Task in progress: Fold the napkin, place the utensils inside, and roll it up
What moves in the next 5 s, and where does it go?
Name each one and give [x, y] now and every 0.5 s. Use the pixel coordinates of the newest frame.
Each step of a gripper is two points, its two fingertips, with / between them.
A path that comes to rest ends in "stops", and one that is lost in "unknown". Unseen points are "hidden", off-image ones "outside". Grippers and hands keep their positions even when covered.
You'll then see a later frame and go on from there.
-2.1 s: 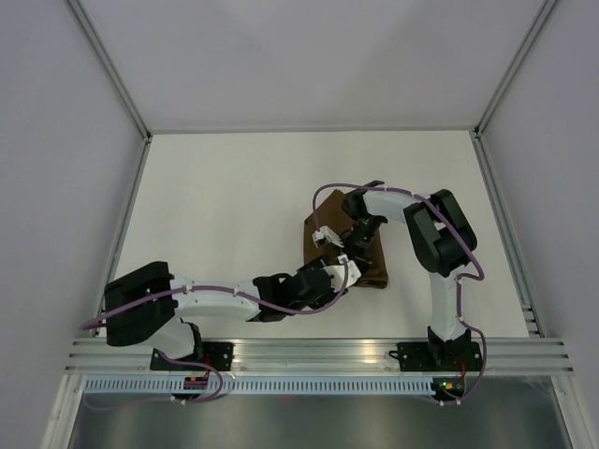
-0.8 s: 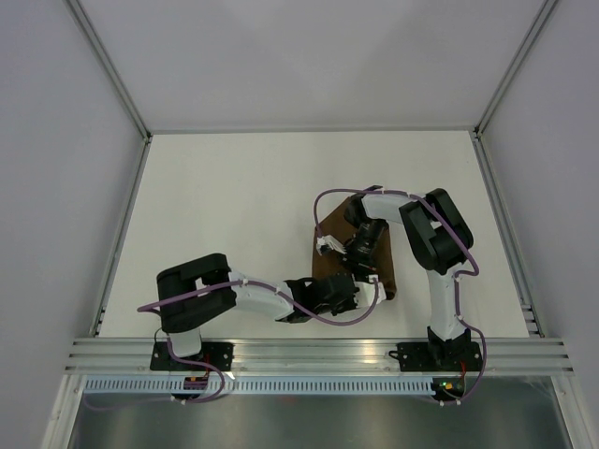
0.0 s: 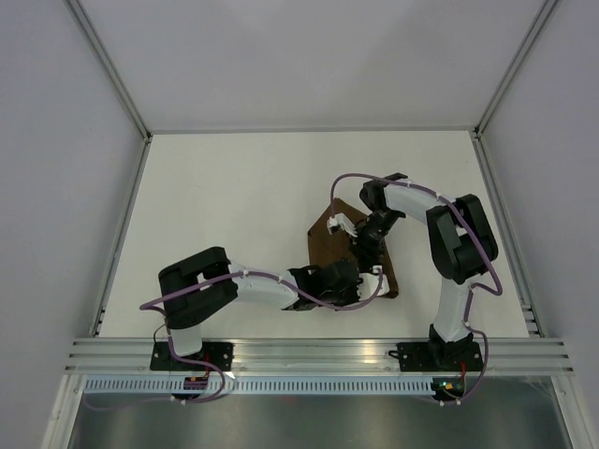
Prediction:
robot's left gripper: [356, 294]/[356, 294] [354, 291]/[354, 292] [356, 289]/[356, 289] [356, 289]/[356, 289] [354, 289]/[354, 289] [351, 291]/[351, 291] [349, 292]/[349, 292] [346, 291]/[347, 291] [339, 276]/[343, 278] [303, 236]/[314, 240] [292, 244]/[304, 252]
robot's right gripper: [363, 278]/[362, 269] [368, 251]/[370, 239] [377, 248]/[380, 235] [374, 272]/[376, 254] [360, 292]/[359, 272] [356, 294]/[353, 277] [352, 292]/[350, 282] [350, 292]/[349, 288] [350, 290]/[349, 288] [350, 290]/[349, 288] [353, 297]/[352, 295]

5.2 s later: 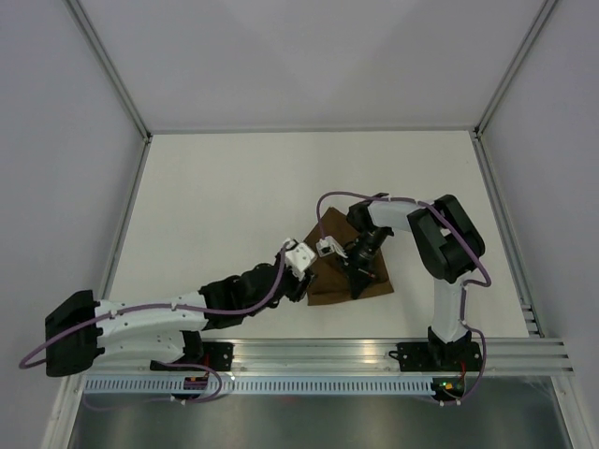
robot's left gripper: [306, 262]/[317, 274] [338, 289]/[344, 306] [351, 290]/[356, 304] [354, 297]/[354, 299] [353, 294]/[354, 295] [355, 293]/[356, 294] [355, 294]/[356, 294] [352, 292]/[354, 294] [337, 274]/[344, 278] [313, 251]/[324, 258] [323, 271]/[333, 285]
robot's right gripper: [353, 297]/[352, 295] [353, 297]/[353, 296] [354, 298]/[354, 297] [357, 299]/[356, 295] [366, 255]/[366, 246] [379, 275]/[380, 257] [359, 297]/[357, 278] [356, 294]/[355, 288] [354, 291]/[353, 287] [354, 293]/[353, 290] [355, 296]/[355, 294]

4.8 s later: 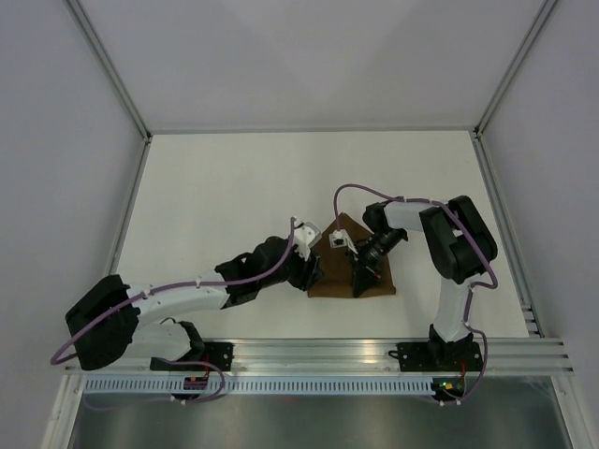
brown cloth napkin: [350, 261] [354, 263] [356, 264] stops
robot's left gripper: [312, 262]/[323, 273] [347, 287]/[354, 304] [353, 289]/[357, 305] [353, 284]/[357, 299] [357, 292]/[358, 297] [361, 291]/[362, 295] [362, 289]/[363, 292] [363, 288]/[364, 290] [363, 292]/[364, 294] [362, 292]/[363, 294] [351, 284]/[358, 289]
robot's right gripper: [354, 295]/[354, 292] [356, 297]/[356, 295] [359, 297]/[358, 296] [359, 297]/[359, 296] [361, 298]/[360, 295] [364, 278]/[364, 268] [385, 240]/[390, 227] [380, 287]/[382, 265] [369, 295]/[369, 273] [365, 294]/[365, 287] [361, 294]/[361, 287]

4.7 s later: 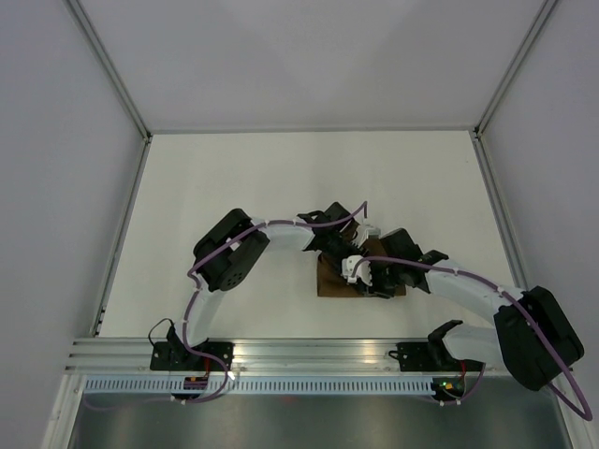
robot's left gripper: [358, 289]/[363, 293] [335, 269]/[343, 274] [311, 245]/[321, 252] [336, 274]/[345, 290] [352, 284]/[356, 300] [361, 284]/[363, 290] [363, 282]/[365, 288] [364, 282]/[366, 288] [364, 281]/[367, 286] stops
robot's right gripper: [364, 294]/[363, 287] [361, 293]/[360, 287] [362, 291]/[360, 286] [361, 289]/[360, 286] [363, 289]/[362, 287] [364, 290]/[363, 288] [367, 285]/[365, 278] [374, 241]/[376, 229] [402, 240]/[408, 225] [385, 287]/[385, 265] [371, 292]/[372, 273]

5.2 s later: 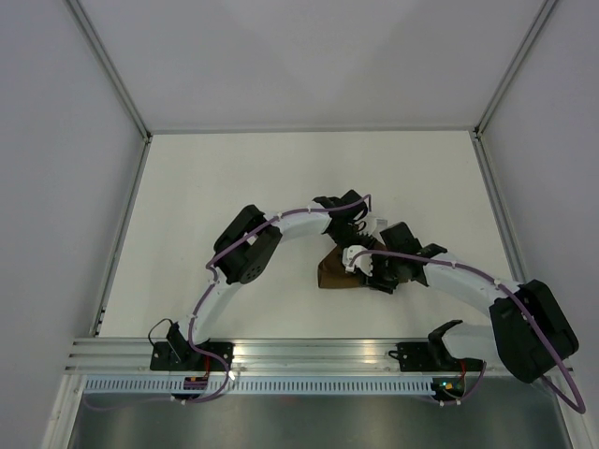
brown cloth napkin: [361, 263] [358, 261] [356, 260] [355, 258] [355, 257] [355, 257] [355, 256] [358, 251] [358, 247] stops
robot's left gripper: [363, 282]/[367, 283] [354, 274]/[363, 276] [331, 246]/[341, 249] [320, 249]/[331, 256] [345, 271]/[353, 287] [352, 269]/[357, 284] [356, 271]/[357, 274] [360, 275]/[360, 276] [362, 278]/[362, 278] [357, 272]/[360, 279] [354, 270]/[357, 279]
robot's right gripper: [370, 287]/[371, 274] [367, 282]/[367, 276] [364, 279]/[363, 274] [364, 277]/[363, 273] [364, 276]/[363, 273] [363, 276]/[363, 273] [364, 276]/[364, 273] [367, 275]/[368, 265] [367, 260]/[369, 247] [368, 249]/[371, 237] [369, 252]/[371, 241]

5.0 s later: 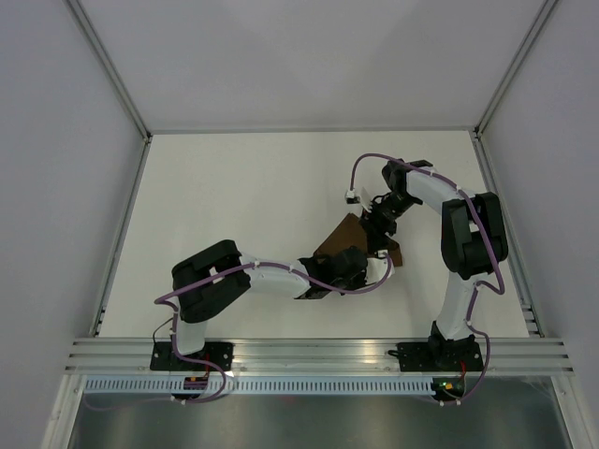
brown cloth napkin: [356, 245] [356, 245] [356, 245] [356, 245] [356, 245] [357, 247] [358, 252] [357, 256] [357, 258] stops
robot's left gripper: [354, 270]/[357, 279] [355, 268]/[358, 278] [356, 264]/[360, 277] [360, 257]/[364, 273] [360, 258]/[362, 266] [361, 261]/[362, 265] [362, 264]/[363, 268] [359, 266]/[360, 268] [360, 269]/[361, 270] [359, 272]/[361, 274] [348, 259]/[357, 265]
robot's right gripper: [369, 252]/[371, 241] [371, 257]/[372, 251] [369, 257]/[370, 253] [369, 257]/[370, 255] [369, 257]/[370, 255] [365, 246]/[369, 236] [384, 218]/[390, 206] [382, 266]/[387, 247] [365, 276]/[367, 256] [362, 275]/[363, 266] [361, 274]/[361, 269]

